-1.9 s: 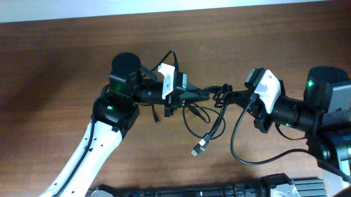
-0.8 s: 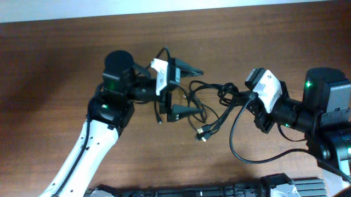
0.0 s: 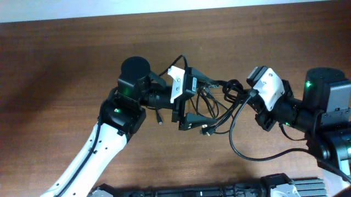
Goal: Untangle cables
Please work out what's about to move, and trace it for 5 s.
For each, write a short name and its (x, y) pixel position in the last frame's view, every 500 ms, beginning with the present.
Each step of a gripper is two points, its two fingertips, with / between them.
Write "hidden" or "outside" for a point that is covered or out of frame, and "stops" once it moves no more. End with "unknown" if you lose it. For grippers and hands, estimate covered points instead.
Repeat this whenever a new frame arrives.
thick black cable: (224, 101) (224, 100) (222, 106) (222, 107) (221, 99) (217, 93) (213, 87) (215, 89) (219, 94) (224, 96) (229, 97)
black cable with silver plug: (191, 108) (193, 108) (193, 112) (191, 114) (193, 111) (188, 108) (183, 104) (183, 105) (186, 107) (189, 109) (191, 109)
thin black cable: (215, 105) (217, 104) (214, 110) (211, 113) (212, 106) (207, 101) (202, 96) (203, 98) (206, 103) (212, 105) (219, 106)
robot's left gripper: (218, 87)/(216, 121) (222, 86)/(222, 121) (228, 99)/(228, 106) (229, 96)/(229, 97) (225, 83)/(225, 83) (218, 75)/(218, 75) (209, 67)/(210, 67) (223, 84)/(223, 84) (224, 85)/(224, 85) (226, 88)/(226, 88) (231, 92)/(231, 92)
robot's right gripper: (240, 93)/(241, 93) (236, 93)/(236, 93) (232, 96)/(232, 96) (233, 95)/(233, 95) (234, 92)/(234, 92) (233, 93)/(233, 93) (229, 100)/(242, 81) (233, 89)/(238, 82) (234, 88)/(235, 86) (233, 88)/(233, 88) (238, 79)/(238, 79)

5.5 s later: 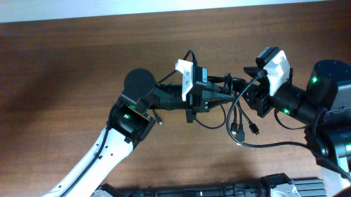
thick black cable: (235, 99) (236, 90) (236, 80) (234, 77) (231, 82) (228, 86) (228, 85) (216, 72) (215, 72) (219, 80) (223, 87)
black cable with silver plug: (193, 109) (192, 107) (191, 101) (190, 99) (190, 102) (189, 105) (191, 106) (186, 105) stops
thin black cable: (226, 107) (217, 102) (218, 92) (218, 90) (214, 95) (212, 101) (216, 106) (208, 99) (204, 97) (205, 100) (206, 102)
robot's left gripper: (234, 97)/(234, 97) (232, 91)/(232, 92) (223, 77)/(222, 110) (210, 56)/(222, 78) (205, 60)/(217, 71) (211, 65)/(216, 71) (213, 73)/(214, 74) (198, 62)/(199, 62) (192, 51)/(192, 51) (202, 74)/(202, 75) (208, 76)/(208, 78)
robot's right gripper: (233, 80)/(243, 69) (243, 72)/(243, 72) (252, 66)/(252, 66) (242, 71)/(242, 71) (237, 74)/(237, 74) (237, 74)/(237, 74) (239, 71)/(239, 71) (237, 73)/(237, 73) (232, 81)/(243, 68) (226, 88)/(237, 69) (228, 85)/(228, 85)

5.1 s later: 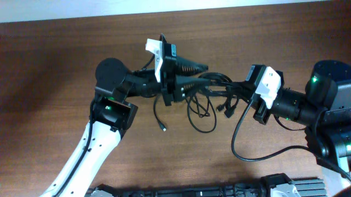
thick black cable: (224, 89) (224, 89) (223, 87) (224, 84) (229, 76) (231, 70) (230, 67) (228, 70) (226, 74) stops
black cable with silver plug: (184, 106) (185, 106) (186, 106) (186, 104) (187, 102) (188, 101) (189, 98) (188, 98) stops
thin black cable: (206, 102) (206, 103) (206, 103) (209, 100) (214, 97) (218, 94) (218, 88) (216, 88) (213, 90) stops
robot's left gripper: (207, 67)/(209, 82) (208, 75)/(209, 87) (208, 83)/(208, 85) (208, 67)/(209, 97) (205, 72)/(210, 82) (205, 72)/(210, 82) (205, 72)/(210, 82) (208, 70)/(214, 78) (208, 67)/(212, 72) (211, 68)/(211, 68) (211, 68)/(211, 68)
robot's right gripper: (228, 86)/(228, 86) (228, 84)/(228, 83) (228, 82)/(228, 81) (231, 78)/(231, 78) (237, 67)/(237, 67) (245, 60)/(245, 60) (247, 58)/(247, 58) (236, 66)/(236, 66) (232, 69)/(232, 69) (227, 72)/(230, 67) (227, 73)/(231, 65)

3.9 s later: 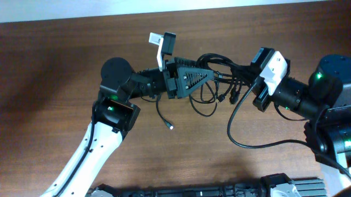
thick black cable: (226, 73) (226, 74) (226, 75) (226, 76) (209, 61) (196, 47) (200, 62) (208, 77) (211, 86) (212, 80) (218, 76)
black cable with silver plug: (186, 99) (186, 99) (186, 99) (185, 100) (174, 92) (175, 94) (172, 94) (178, 102) (177, 101) (181, 98) (184, 100)
thin black cable: (213, 90) (212, 90) (210, 91) (209, 91) (196, 74) (191, 70) (191, 78) (196, 99) (198, 99) (206, 93) (211, 92)
robot's left gripper: (208, 67)/(212, 73) (211, 68)/(211, 68) (211, 68)/(211, 68) (211, 68)/(211, 68) (182, 43)/(182, 43) (177, 38)/(177, 38) (183, 51)/(183, 51) (193, 74)/(193, 74) (205, 86)/(205, 86) (203, 60)/(203, 60) (212, 62)/(212, 62)
robot's right gripper: (233, 69)/(233, 68) (228, 71)/(230, 67) (227, 73)/(231, 66) (229, 65)/(229, 65) (228, 68)/(228, 68) (226, 82)/(230, 75) (225, 84)/(238, 64) (227, 72)/(243, 53) (223, 75)/(237, 55) (223, 83)/(235, 64) (223, 83)/(235, 64)

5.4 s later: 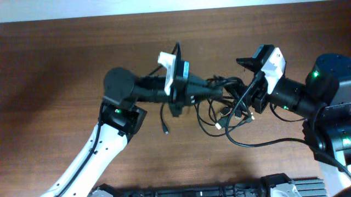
thick black cable: (230, 97) (233, 88) (225, 86) (217, 85) (209, 91) (200, 91) (196, 70) (185, 56) (185, 55) (182, 48) (178, 51)
black cable with silver plug: (195, 112) (200, 104) (197, 103) (195, 103) (190, 111) (186, 118) (186, 116) (185, 115) (185, 115) (183, 115) (180, 116)
thin black cable: (222, 109) (226, 85) (223, 85) (220, 86) (216, 95) (211, 103) (209, 98) (201, 97) (200, 97) (196, 96) (192, 96)
robot's left gripper: (222, 92)/(222, 92) (220, 105)/(220, 105) (212, 93)/(212, 93) (193, 87)/(193, 87) (189, 87)/(189, 87) (190, 78)/(190, 78) (187, 63)/(187, 63) (171, 46)/(171, 46) (170, 44)/(170, 44) (168, 38)/(168, 38) (167, 36)/(167, 36)
robot's right gripper: (224, 80)/(237, 61) (238, 65)/(258, 51) (243, 62)/(268, 49) (242, 63)/(268, 50) (250, 69)/(275, 57) (238, 76)/(262, 60) (238, 87)/(262, 73) (229, 99)/(247, 83) (211, 100)/(220, 90) (195, 101)/(201, 90) (189, 103)/(193, 96)

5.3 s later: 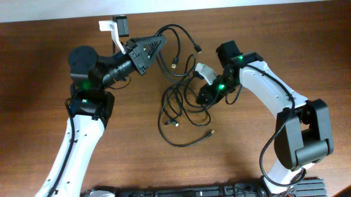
thick black cable: (175, 53) (143, 76) (153, 105) (151, 104) (153, 105) (162, 104) (183, 88) (179, 85) (174, 74) (135, 86) (95, 99)
black cable with silver plug: (178, 116) (174, 117) (174, 119) (174, 119) (175, 119) (177, 117) (182, 108) (184, 107) (184, 114) (173, 112) (162, 109)
thin black cable: (189, 96) (181, 100) (181, 101) (183, 102) (184, 102) (186, 104) (184, 102) (191, 86) (192, 82) (186, 83) (181, 84)
robot's left gripper: (163, 39)/(163, 39) (106, 74)/(122, 60) (94, 98)/(114, 80) (116, 94)/(138, 83) (154, 100)/(176, 99) (177, 98)/(177, 98) (181, 75)/(181, 75) (193, 65)/(193, 65) (183, 53)/(183, 53) (116, 36)/(116, 36) (55, 68)/(55, 68)
robot's right gripper: (198, 101)/(201, 99) (219, 100)/(223, 98) (219, 100)/(223, 99) (218, 99)/(223, 97) (216, 96)/(222, 94) (217, 98)/(218, 97) (204, 95)/(213, 80) (194, 106)/(197, 85) (210, 100)/(221, 85) (220, 94)/(234, 82) (219, 91)/(234, 79)

